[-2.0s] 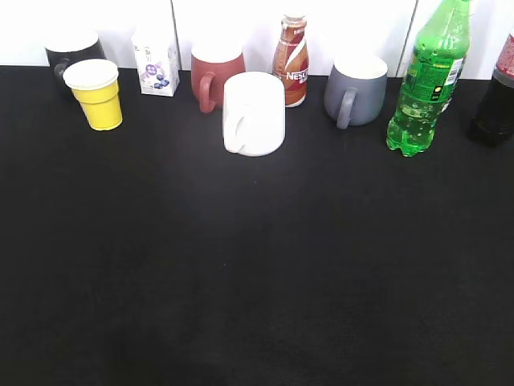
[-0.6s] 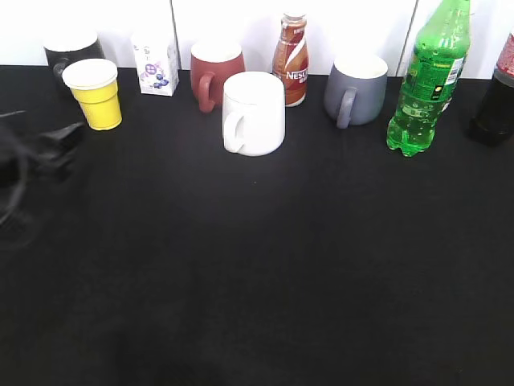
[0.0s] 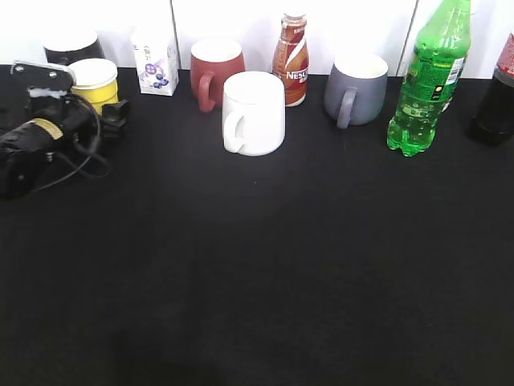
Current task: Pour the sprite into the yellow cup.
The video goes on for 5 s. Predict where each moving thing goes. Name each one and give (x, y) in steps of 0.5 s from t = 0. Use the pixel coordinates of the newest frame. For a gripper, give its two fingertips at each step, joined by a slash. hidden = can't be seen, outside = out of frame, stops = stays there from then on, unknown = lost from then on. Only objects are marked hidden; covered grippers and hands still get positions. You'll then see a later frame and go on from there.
yellow paper cup: (95, 94) (95, 94) (95, 86) (82, 100) (81, 116) (84, 120) (84, 120) (84, 120) (115, 137) (164, 164) (170, 168)
green Sprite bottle: (430, 76) (430, 76) (430, 76) (430, 76) (430, 76) (430, 76) (430, 76) (429, 75) (394, 74) (328, 82) (301, 95)
robot's left gripper: (87, 102)/(125, 107) (94, 100)/(129, 103) (100, 89)/(126, 92) (92, 90)/(119, 101) (109, 120)/(132, 139) (109, 120)/(132, 139) (109, 120)/(132, 139) (109, 120)/(132, 139) (126, 134)/(146, 155) (199, 167)/(216, 196) (200, 175)/(217, 205)
robot's right gripper: outside outside outside outside outside (483, 121)/outside (413, 94)/(467, 99) (394, 91)/(442, 95) (416, 82)/(453, 80) (310, 119)/(339, 87) (306, 118)/(321, 79)

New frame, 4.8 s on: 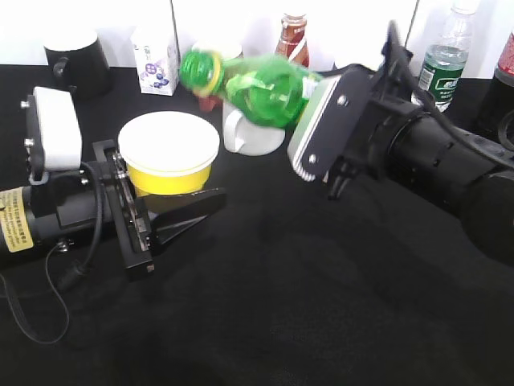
yellow paper cup: (169, 166) (171, 170) (172, 173) (172, 175) (172, 172) (161, 155) (119, 103) (98, 86) (95, 92) (93, 98) (93, 98)
green Sprite bottle: (300, 96) (301, 93) (301, 90) (302, 85) (306, 73) (319, 60) (350, 47) (350, 47) (351, 47) (354, 46) (466, 44)
robot's left gripper: (198, 165)/(215, 195) (196, 189)/(212, 219) (198, 182)/(214, 212) (199, 174)/(215, 204) (199, 173)/(216, 203) (197, 167)/(214, 195) (94, 100)/(126, 109) (108, 85)/(134, 91) (96, 93)/(126, 98) (72, 124)/(109, 128) outside
robot's right gripper: (301, 117)/(320, 79) (314, 107)/(329, 68) (321, 89)/(332, 48) (325, 79)/(334, 38) (326, 74)/(336, 32) (316, 72)/(349, 39) (316, 80)/(352, 66) (317, 79)/(354, 66) (318, 79)/(355, 66) (318, 79)/(355, 66) (434, 50)/(473, 52)

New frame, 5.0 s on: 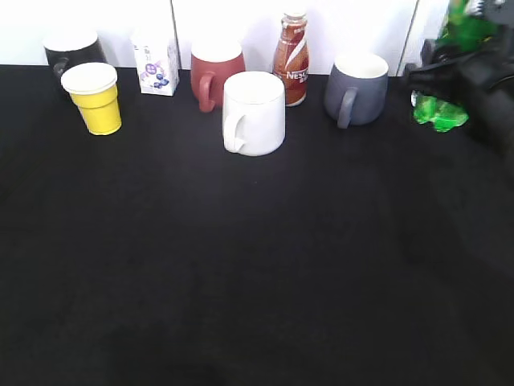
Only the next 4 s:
green Sprite bottle: (466, 44) (426, 77) (422, 76) stops
robot's right gripper: (434, 50)/(473, 52) (401, 92)/(433, 94) (390, 94)/(436, 95) (413, 109)/(464, 108) outside outside stops

